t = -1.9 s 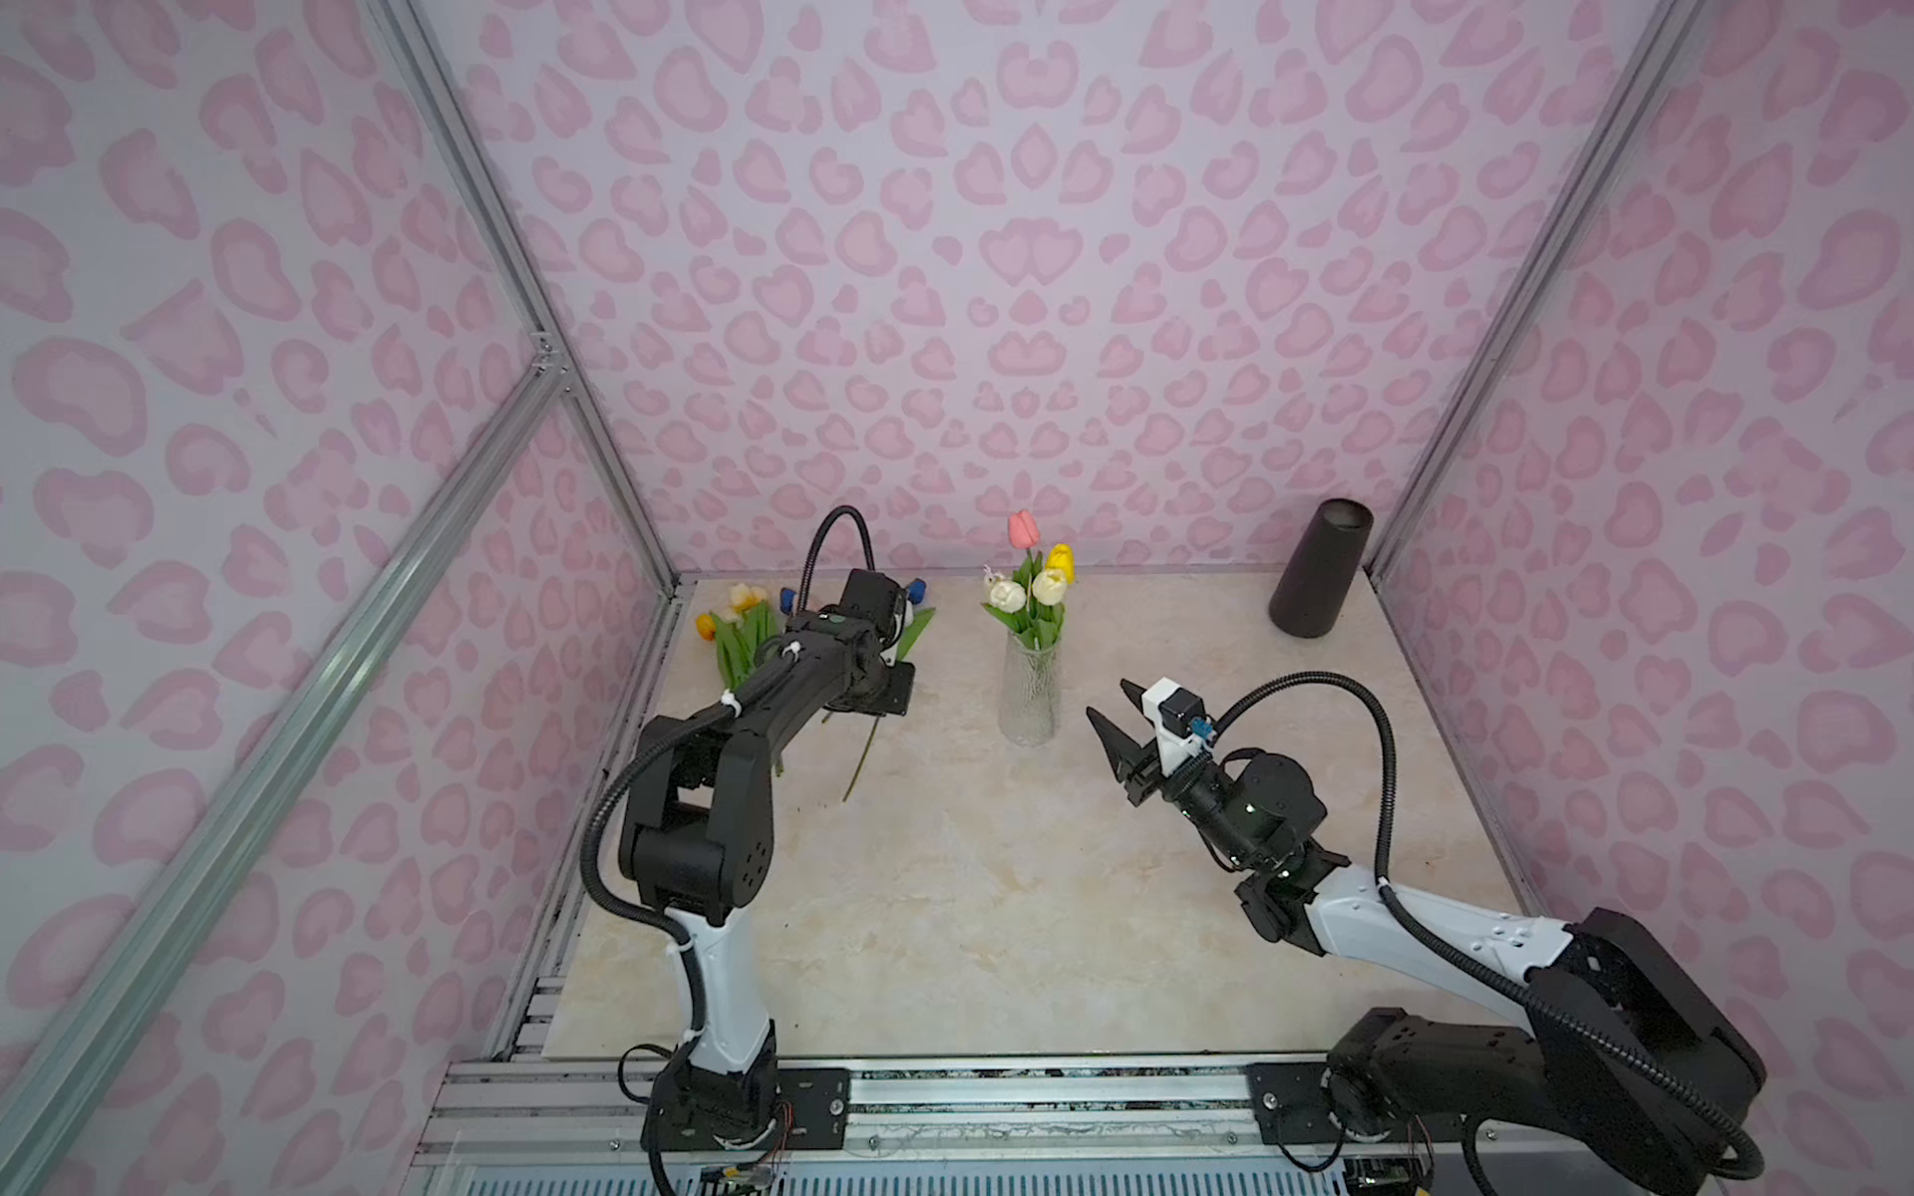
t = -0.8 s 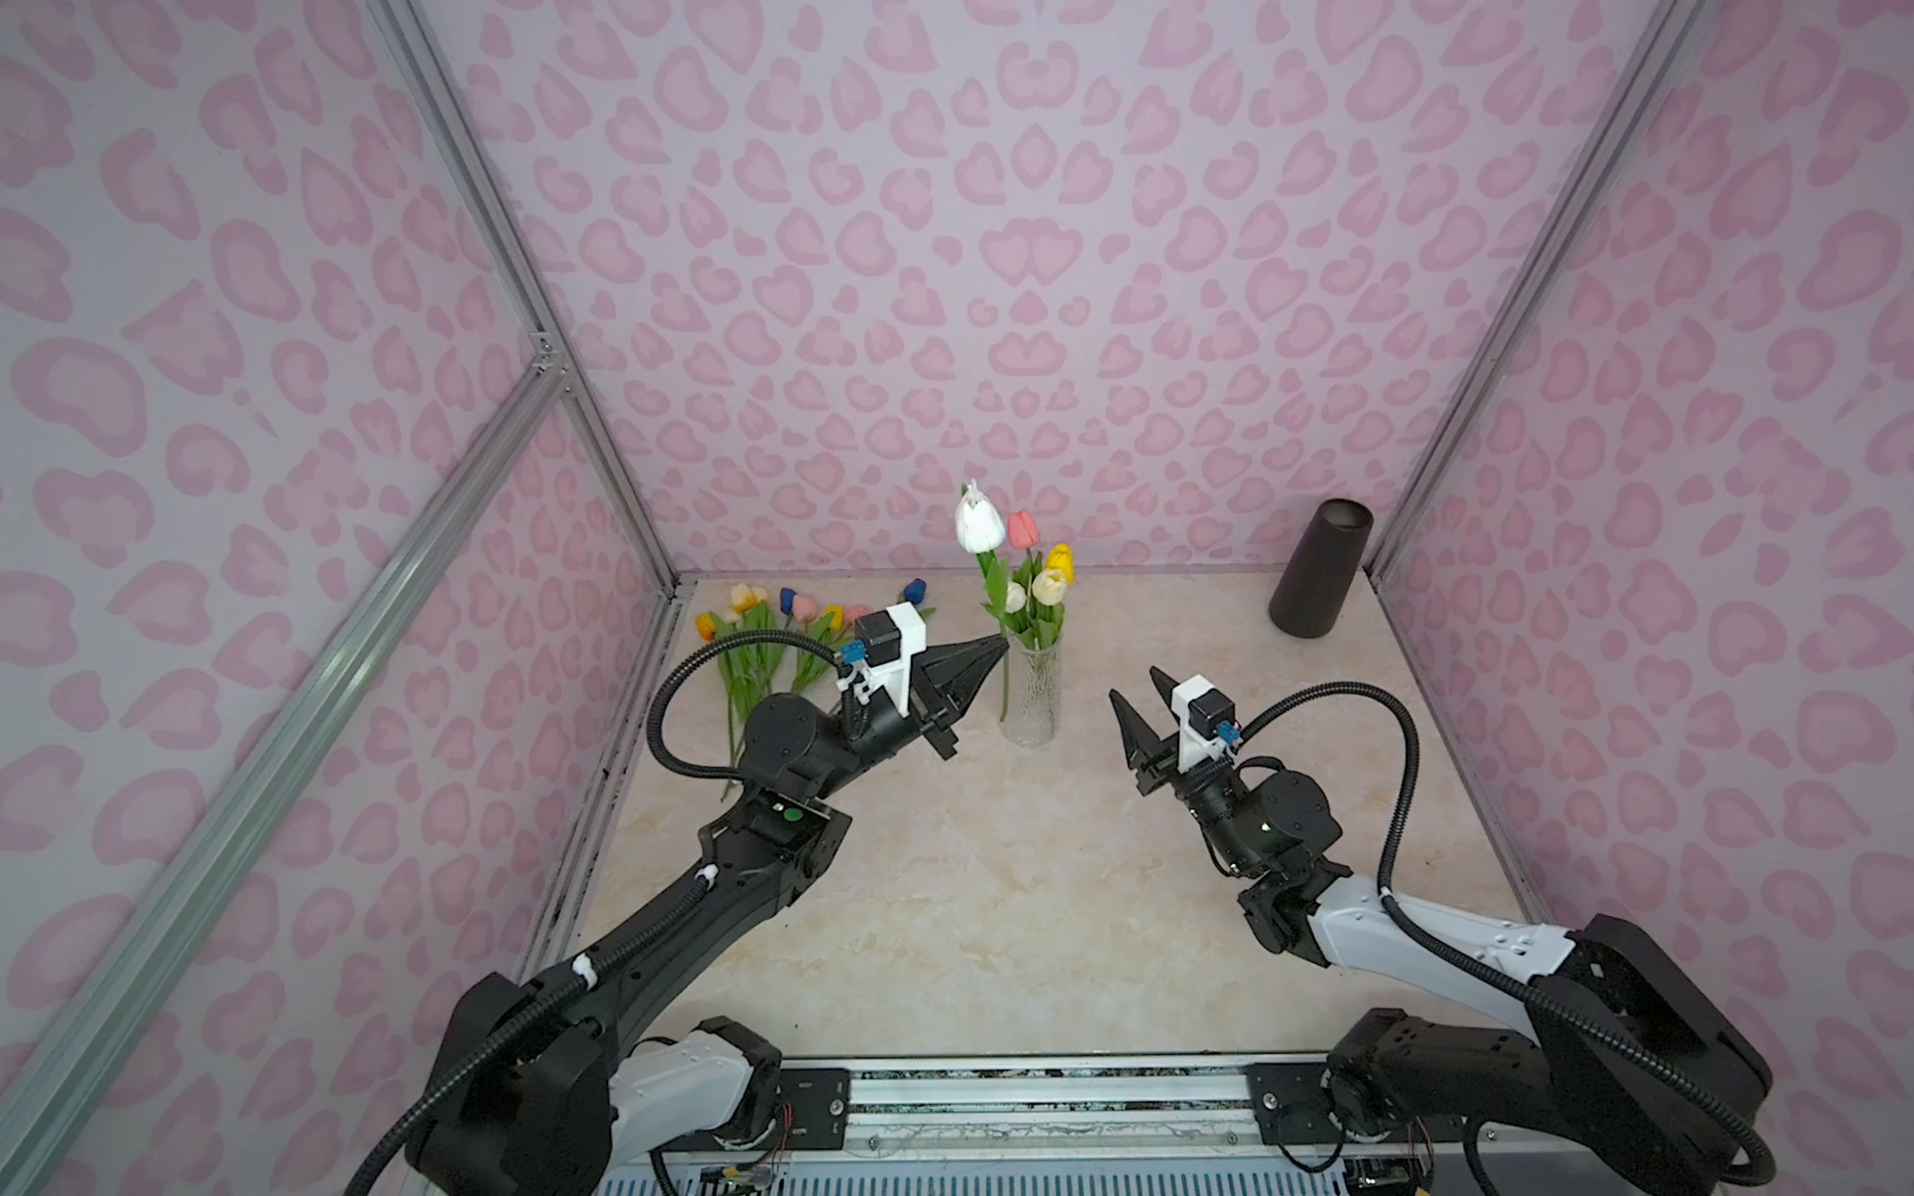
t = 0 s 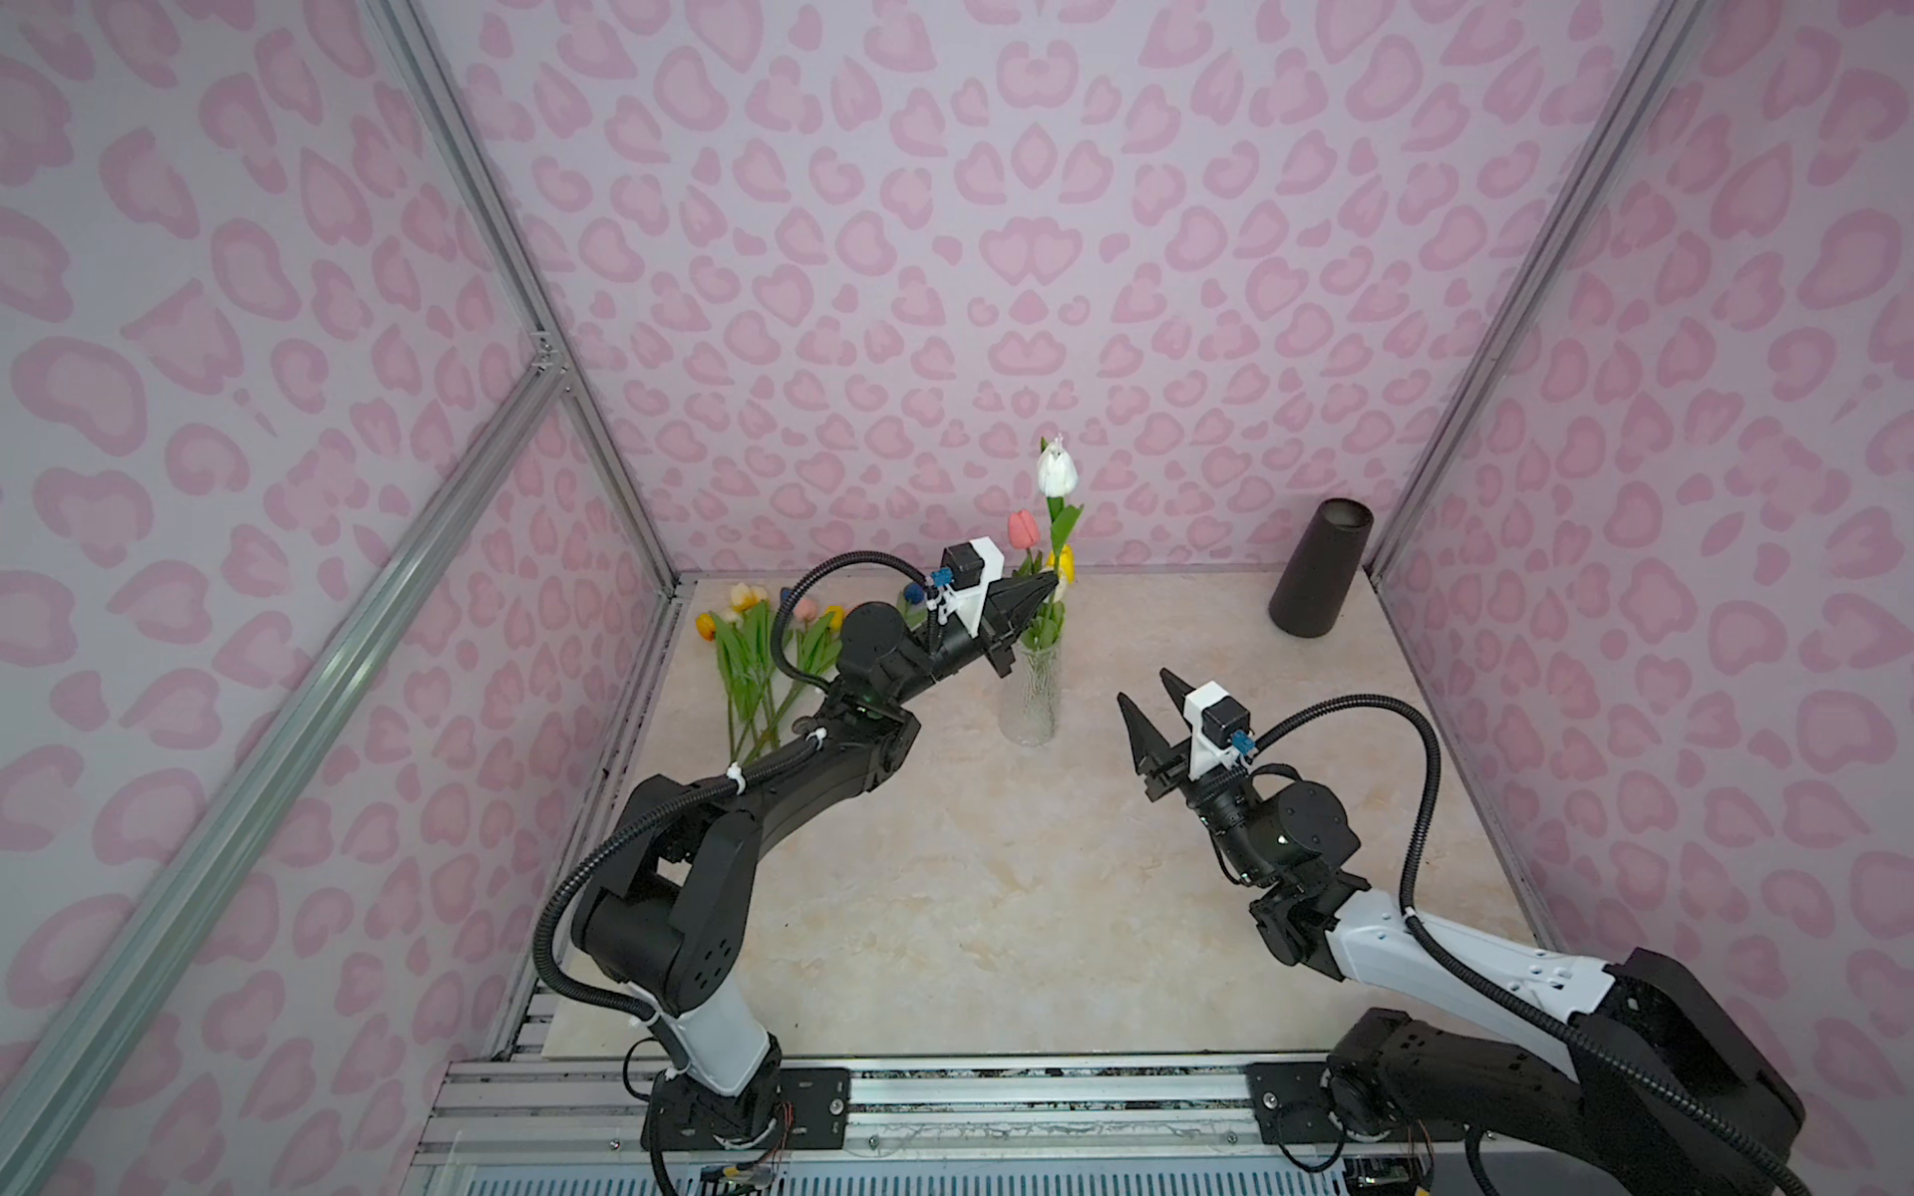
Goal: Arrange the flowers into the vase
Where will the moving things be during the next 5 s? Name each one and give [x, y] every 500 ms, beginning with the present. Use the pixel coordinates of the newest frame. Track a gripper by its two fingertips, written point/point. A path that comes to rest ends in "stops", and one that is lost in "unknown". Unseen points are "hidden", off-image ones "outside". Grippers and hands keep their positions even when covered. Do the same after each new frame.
white tulip: [1059, 553] [1056, 544] [1058, 564] [1053, 584] [1041, 634] [1037, 658] stops
robot's left gripper: [1054, 577]/[1056, 579] [1056, 564]/[1057, 566] [1048, 567]/[1062, 584] [1046, 584]/[1056, 596] [1042, 614]/[1056, 628] [1021, 616]/[1045, 638] [1013, 627]/[1042, 649] [966, 664]/[1010, 701] [915, 704]/[976, 756] [888, 707]/[955, 749] [881, 707]/[948, 746]
robot's right gripper: [1121, 695]/[1159, 673] [1123, 697]/[1163, 675] [1121, 698]/[1161, 676] [1110, 689]/[1150, 666] [1099, 687]/[1139, 663] [1098, 684]/[1139, 661] [1083, 671]/[1124, 646] [1074, 676]/[1118, 651] [1041, 683]/[1089, 654] [1009, 679]/[1056, 648] [1000, 655]/[1045, 627]

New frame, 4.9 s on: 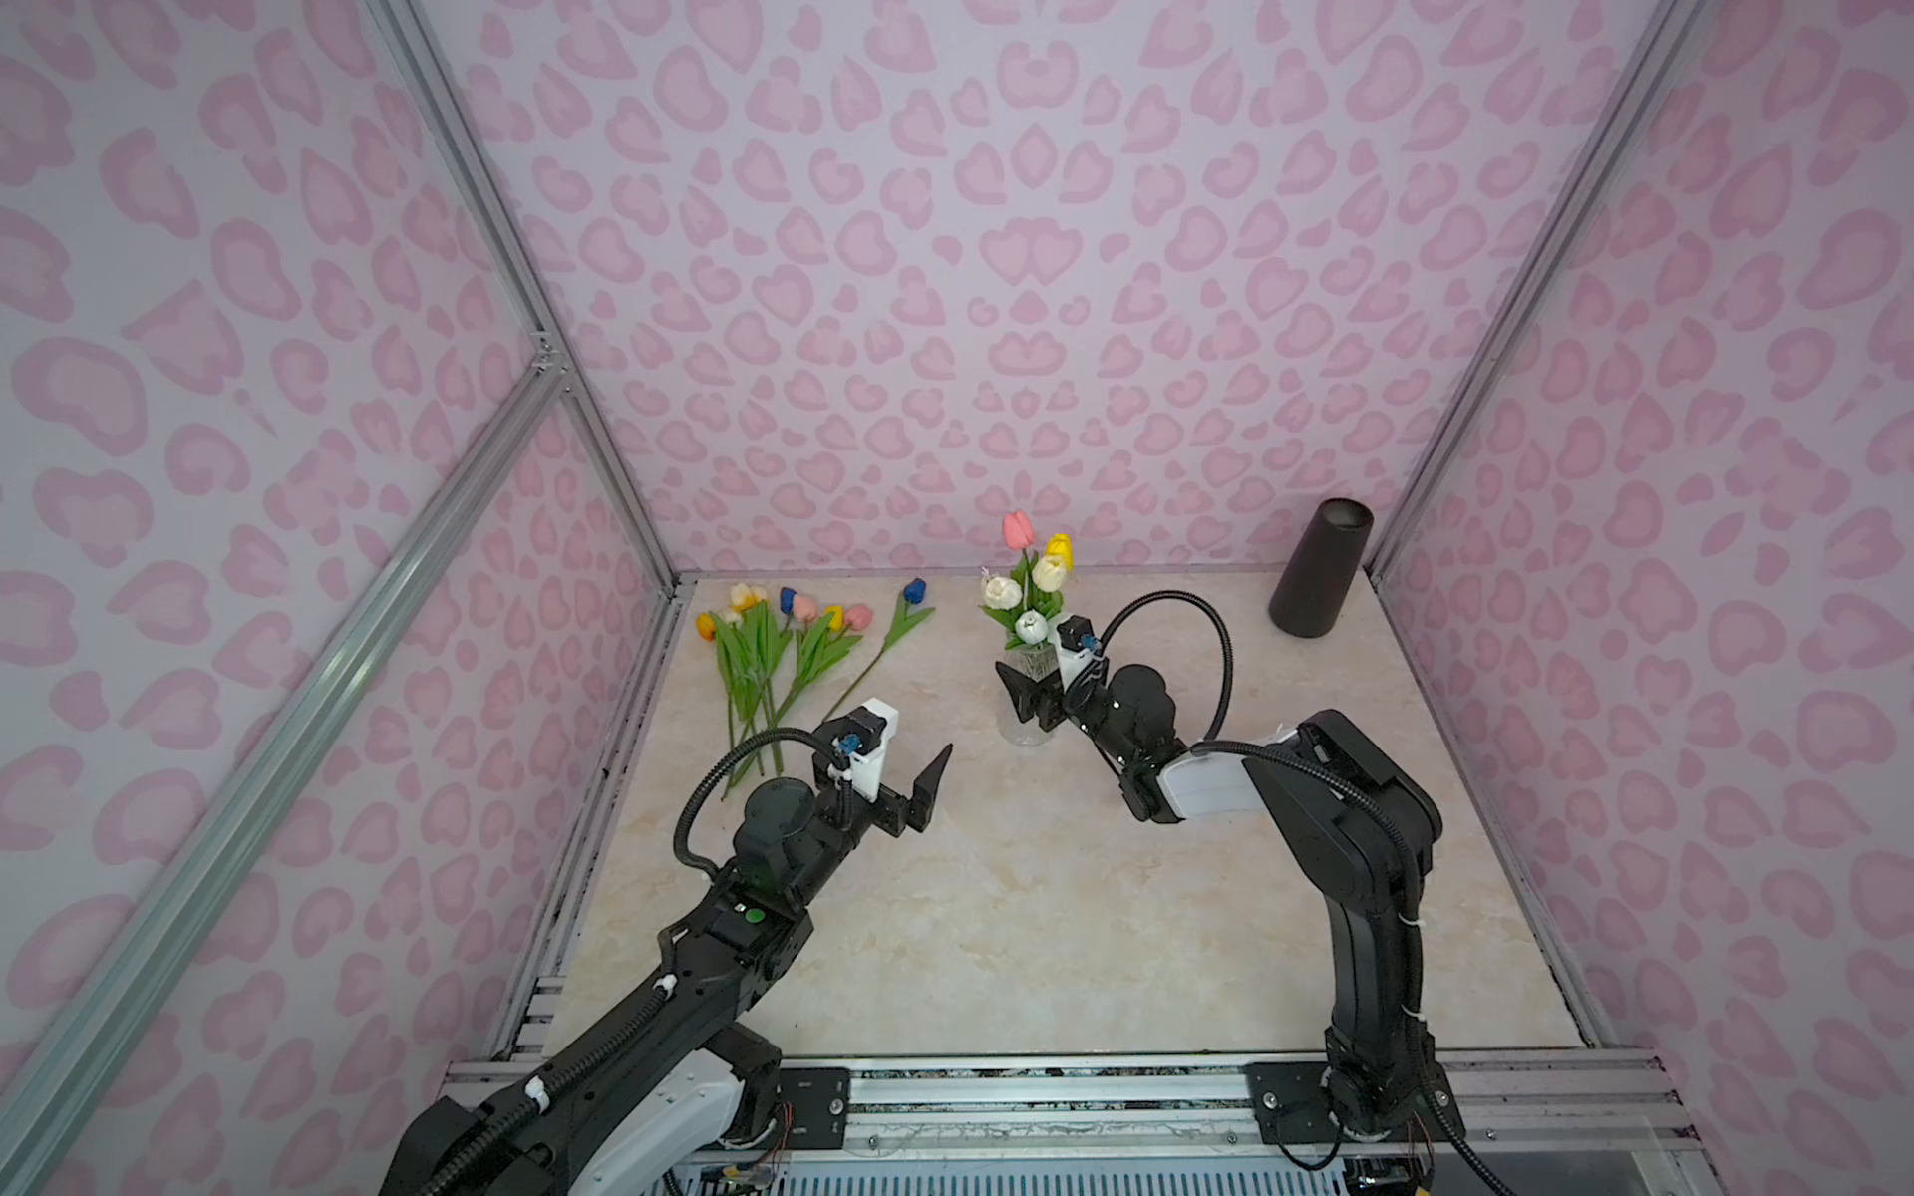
white tulip: [1029, 667] [1035, 655] [1056, 562] [1039, 543] stops
clear glass vase with tulips: [1026, 685] [1032, 673] [1056, 574] [1037, 567] stops
black vase: [1319, 568] [1319, 568] [1319, 568] [1319, 568] [1319, 568] [1319, 568] [1319, 568] [1319, 568] [1318, 567] [1314, 568] [1279, 601]
robot's left gripper: [882, 707]/[949, 747] [878, 706]/[946, 745] [877, 692]/[946, 730] [874, 684]/[943, 721] [871, 681]/[941, 718] [867, 676]/[937, 712] [871, 666]/[941, 704] [874, 664]/[943, 702] [872, 664]/[941, 701] [869, 665]/[938, 702] [856, 662]/[928, 693]
robot's right gripper: [999, 664]/[1045, 634] [1009, 638]/[1048, 615] [1021, 556]/[1060, 536] [1009, 529]/[1045, 512] [1008, 539]/[1059, 517] [1049, 570]/[1105, 548] [1290, 491]/[1362, 494] [1328, 496]/[1397, 506] [1305, 490]/[1369, 496] [1302, 501]/[1352, 503] [1277, 538]/[1329, 539]

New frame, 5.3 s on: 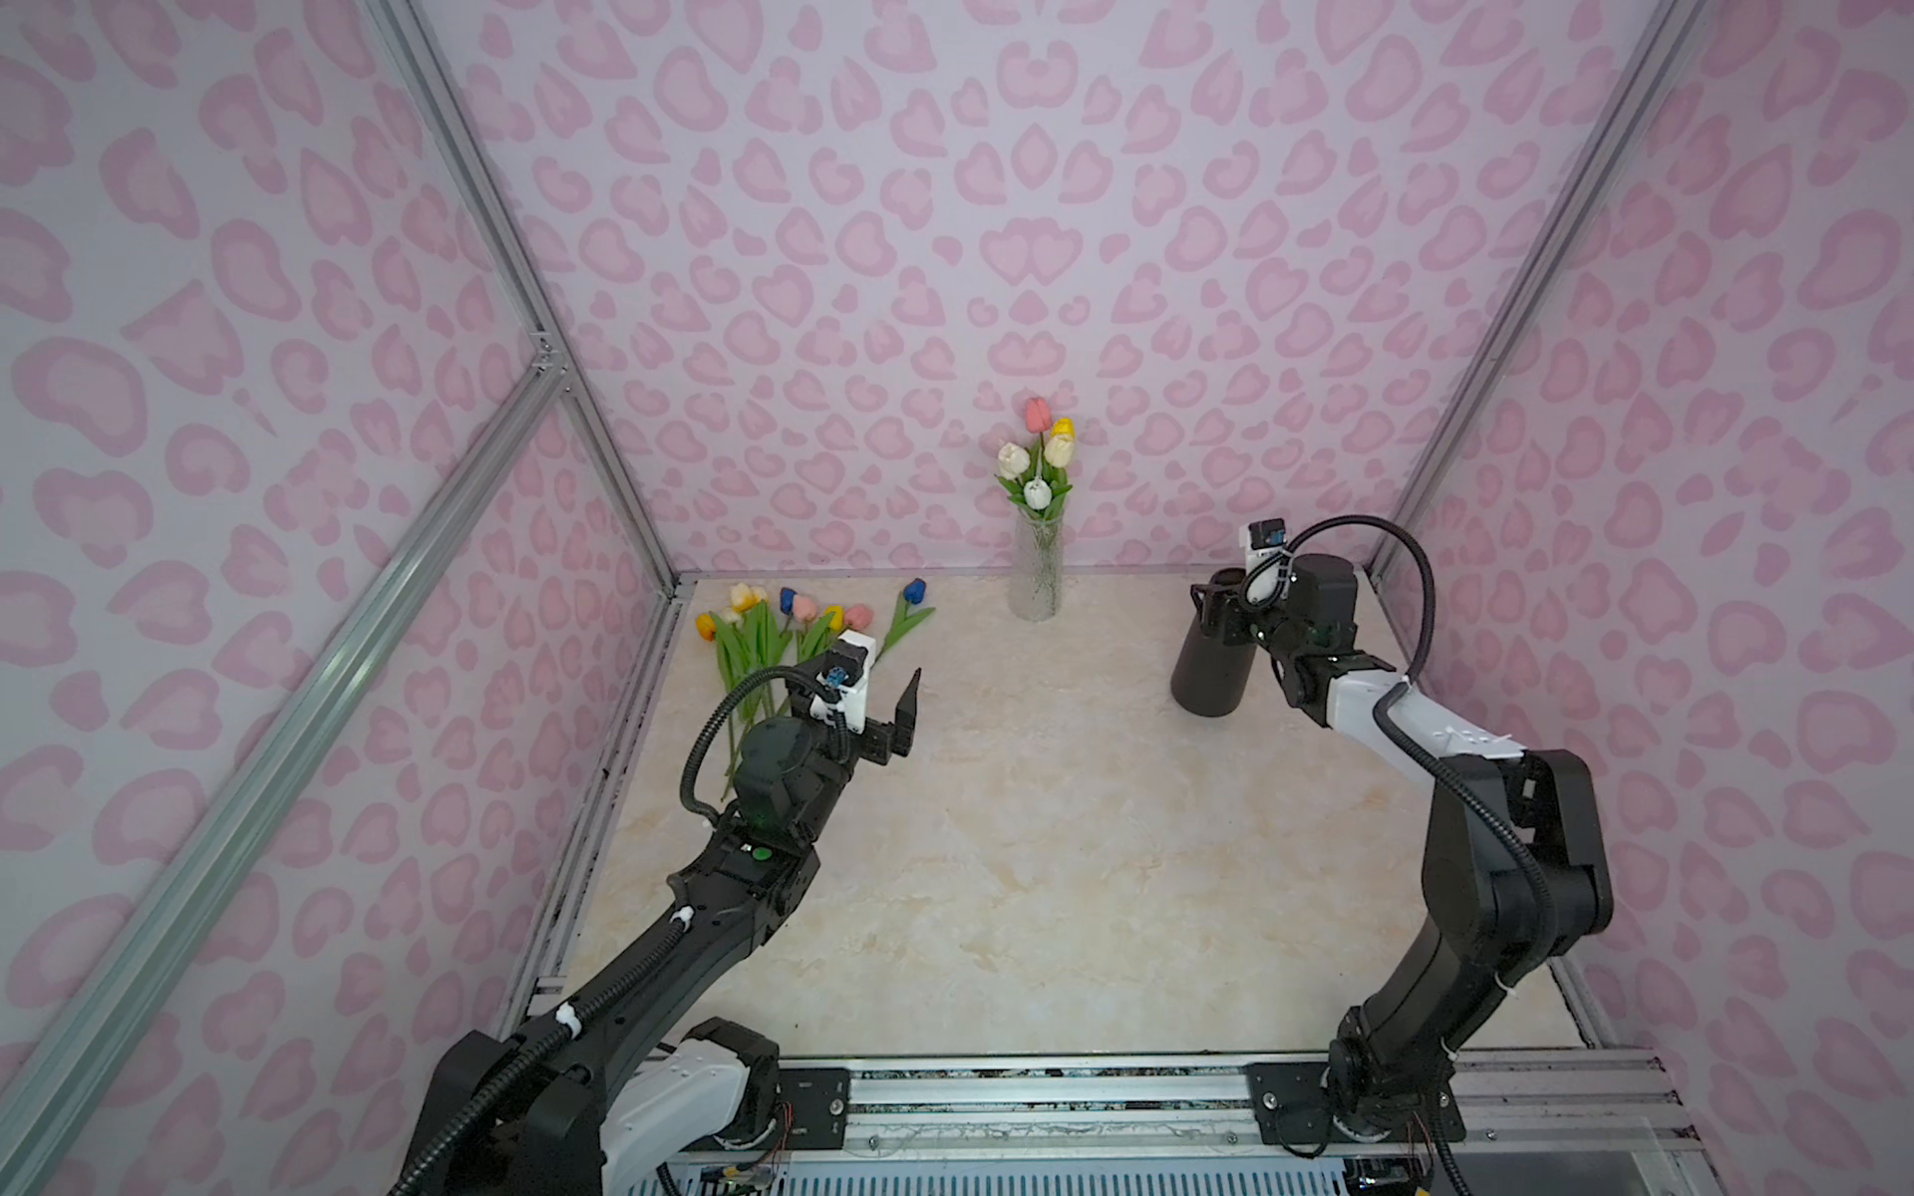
black vase: [1217, 643] [1060, 708] [1012, 737] [998, 744] stops
blue tulip: [882, 646] [882, 646] [882, 646] [882, 646] [882, 646] [882, 646] [882, 646] [882, 648] [884, 637] [899, 603] [960, 560]
robot's left gripper: [843, 644]/[917, 671] [807, 624]/[876, 638] [817, 627]/[873, 638] [847, 640]/[892, 655] [855, 652]/[896, 669] [863, 647]/[894, 662] [875, 652]/[895, 661] [873, 671]/[885, 674] [875, 682]/[876, 682] [887, 641]/[889, 641] [958, 624]/[960, 626]
robot's right gripper: [1196, 587]/[1248, 579] [1024, 668]/[1070, 639] [966, 710]/[1007, 672] [954, 712]/[992, 674] [946, 703]/[995, 653] [965, 698]/[1016, 640] [998, 701]/[1053, 634] [1014, 702]/[1072, 632] stops

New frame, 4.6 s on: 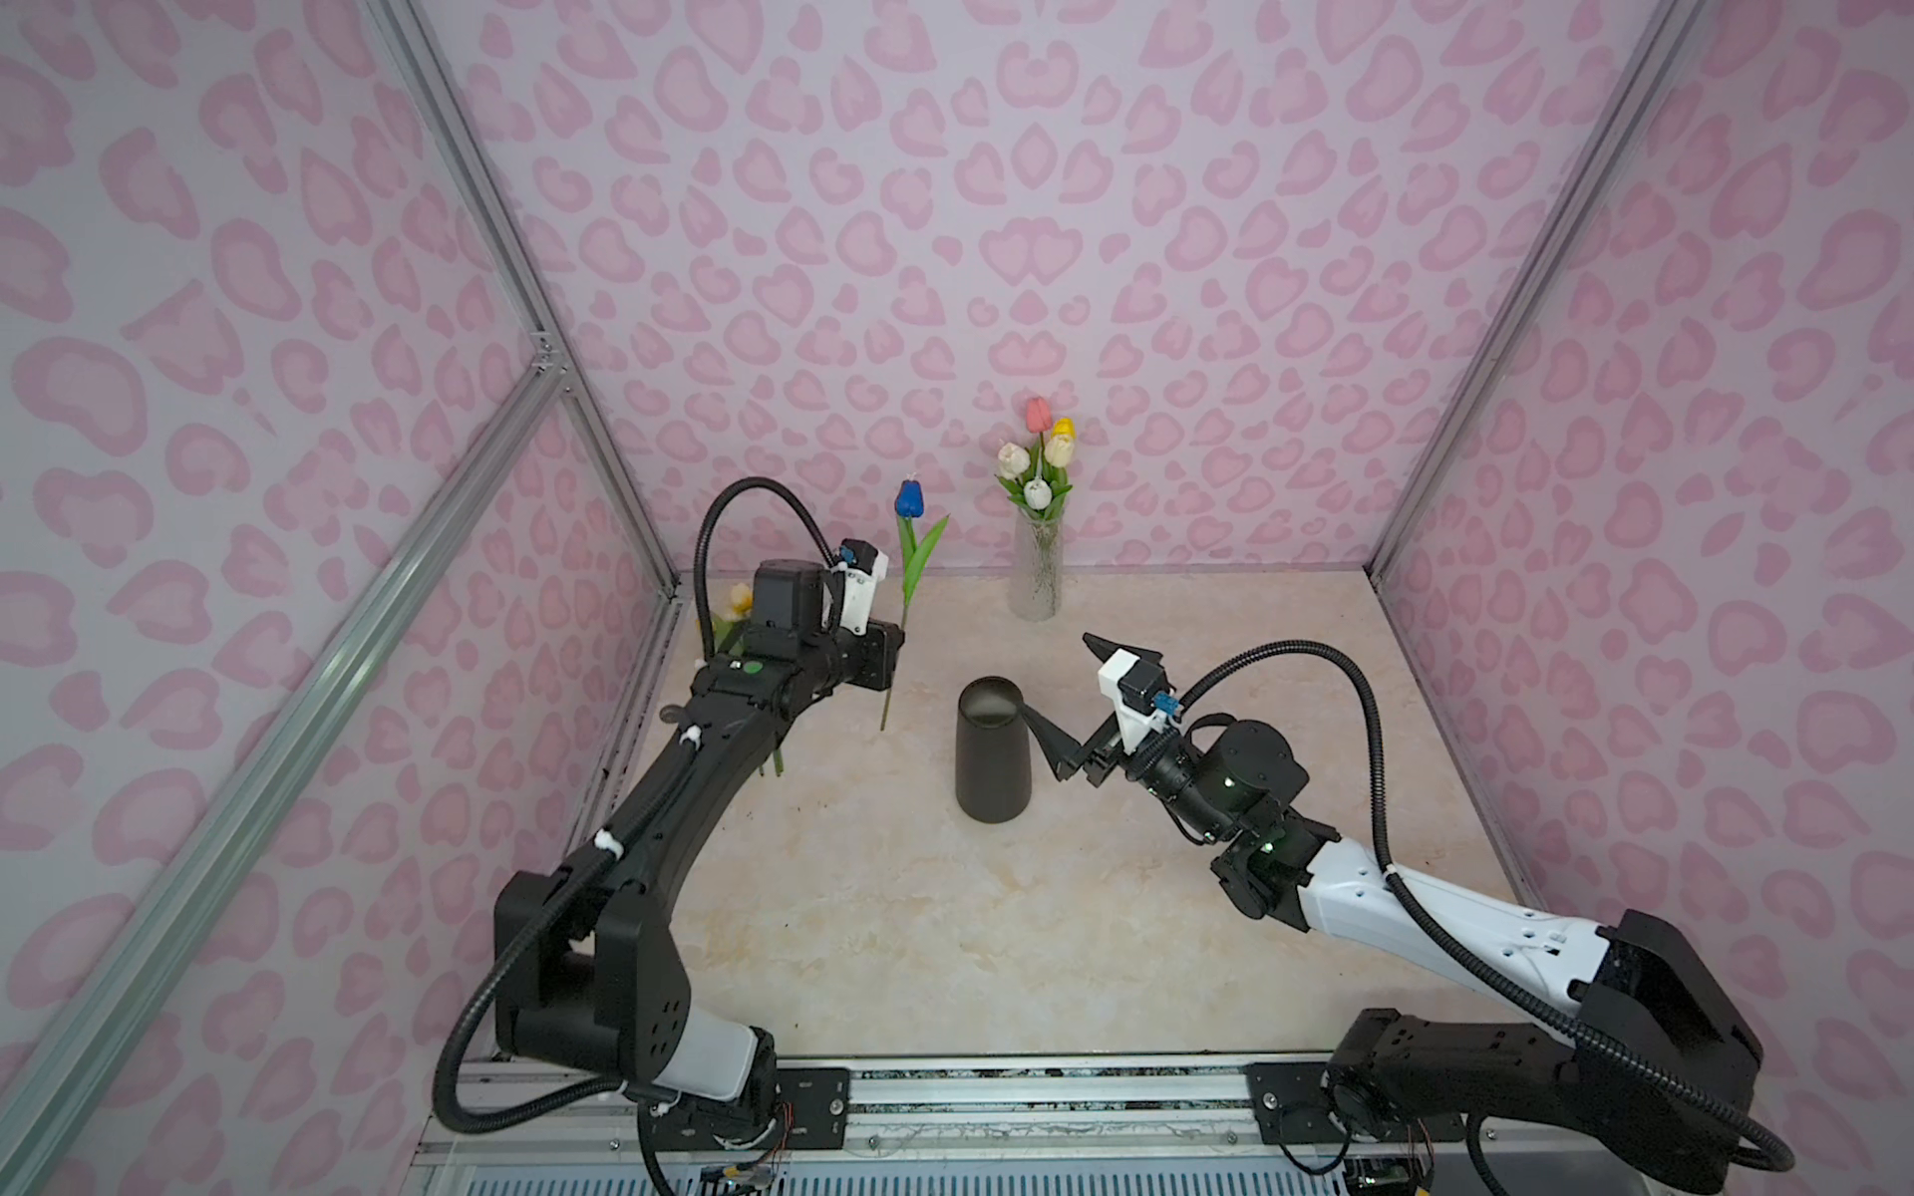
blue tulip: [906, 592] [973, 552] [1011, 575] [1012, 621] [1011, 678] [1008, 712] stops
robot's left gripper: [901, 635]/[903, 636] [969, 621]/[971, 622] [1007, 631]/[1009, 633] [1002, 679]/[1003, 681] [991, 684]/[1010, 701] [963, 673]/[985, 689] [847, 621]/[874, 628] [790, 658]/[819, 658] [772, 689]/[800, 691] [787, 692]/[809, 695] [799, 700]/[802, 701]
robot's right gripper: [1019, 703]/[1081, 639] [1019, 700]/[1082, 639] [1021, 701]/[1085, 640] [1023, 707]/[1086, 647] [1019, 707]/[1081, 646] [1018, 705]/[1081, 645] [1060, 633]/[1128, 585] [1075, 632]/[1135, 598] [1071, 642]/[1130, 609] [1081, 647]/[1142, 612] [1089, 652]/[1152, 616]

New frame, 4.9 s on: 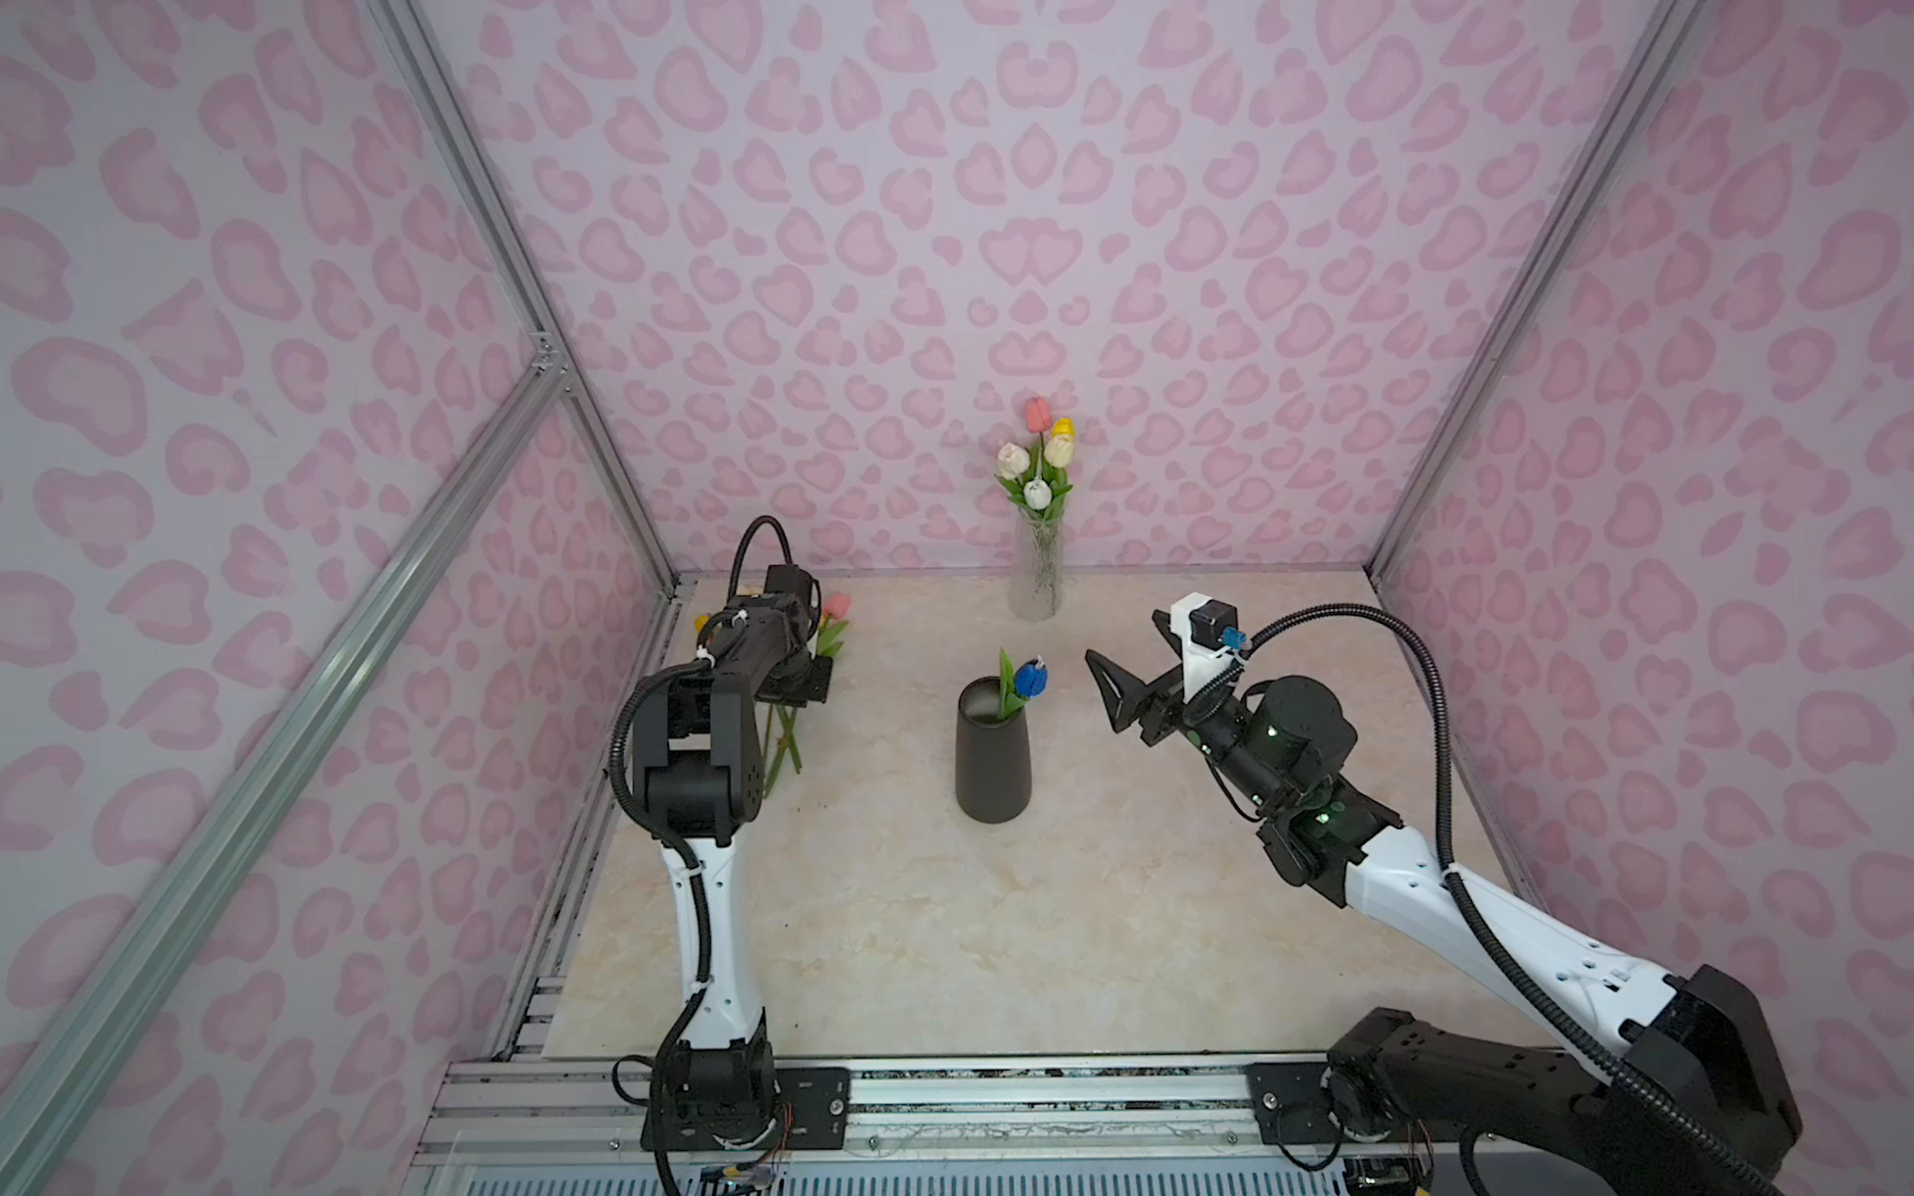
pink tulip: [808, 682] [827, 634] [847, 586] [900, 556] [956, 552] [987, 579] [991, 607] [984, 625] [984, 638] [986, 651] [982, 668]
yellow tulip: [799, 685] [824, 644] [849, 603] [913, 557] [965, 552] [993, 582] [997, 613] [990, 632] [990, 646] [990, 658] [992, 672]
pale pink tulip: hidden hidden [834, 589] [890, 545] [947, 540] [975, 570] [979, 601] [974, 621] [970, 639] [977, 649] [986, 662]
robot's left gripper: [799, 701]/[801, 701] [794, 665]/[798, 665] [837, 614]/[841, 614] [921, 591]/[924, 593] [971, 583]/[974, 585] [997, 606]/[1000, 608] [996, 644]/[999, 645] [980, 650]/[999, 661] [979, 660]/[1002, 674] [975, 664]/[1000, 680] [920, 661]/[951, 680]

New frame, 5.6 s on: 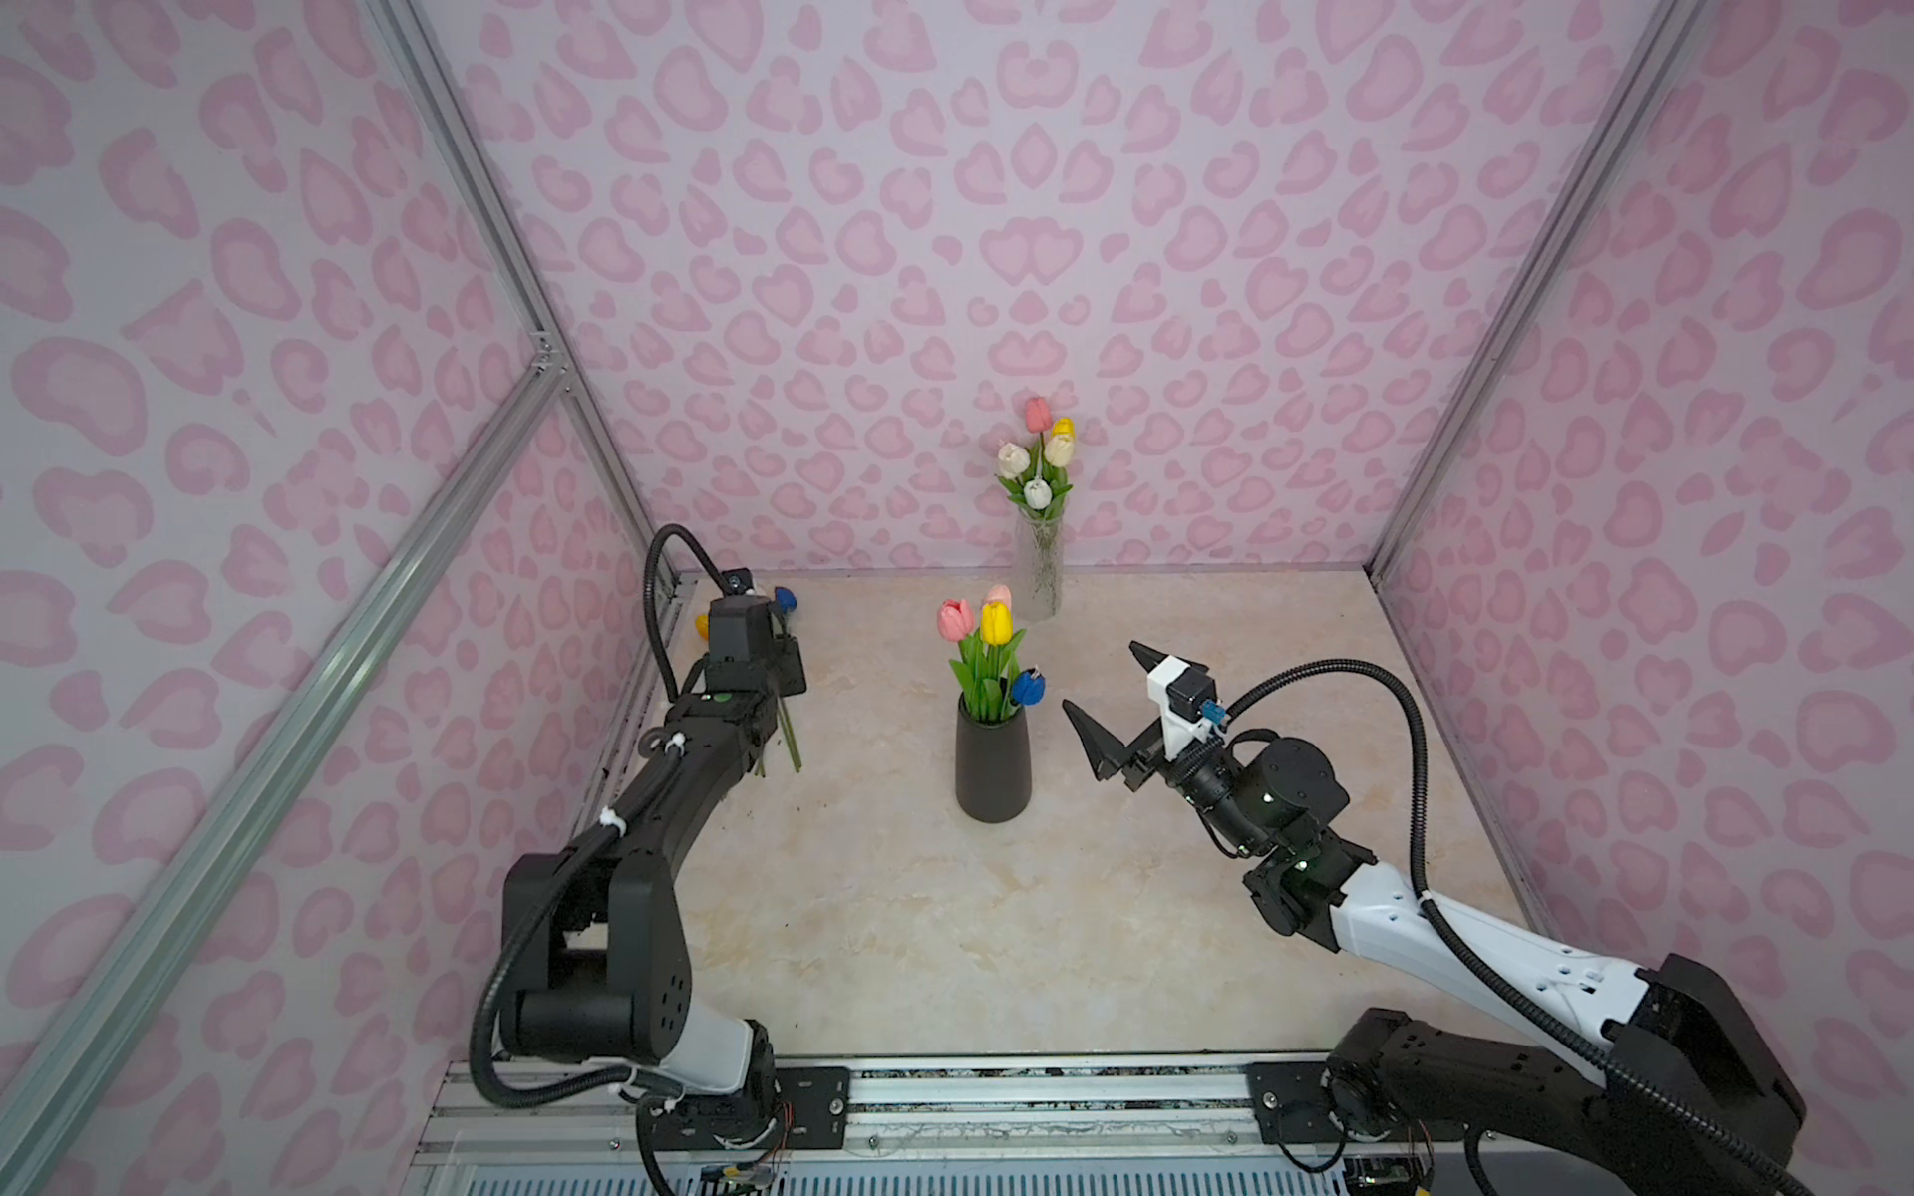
blue tulip: [769, 670] [769, 670] [774, 670] [792, 669] [807, 667] [813, 676] [813, 676] [813, 676] [808, 676] [813, 640] [831, 670]
orange-yellow tulip: [772, 676] [772, 676] [772, 676] [787, 683] [803, 687] [810, 673] [810, 673] [810, 673] [808, 673] [810, 649] [861, 682]
robot's left gripper: [749, 653]/[782, 647] [756, 693]/[775, 692] [764, 703]/[780, 702] [790, 712]/[801, 711] [797, 716]/[814, 715] [798, 718]/[803, 718] [786, 692]/[798, 691] [793, 710]/[808, 708] [798, 715]/[801, 715] [808, 683]/[812, 682] [859, 705]/[861, 705]

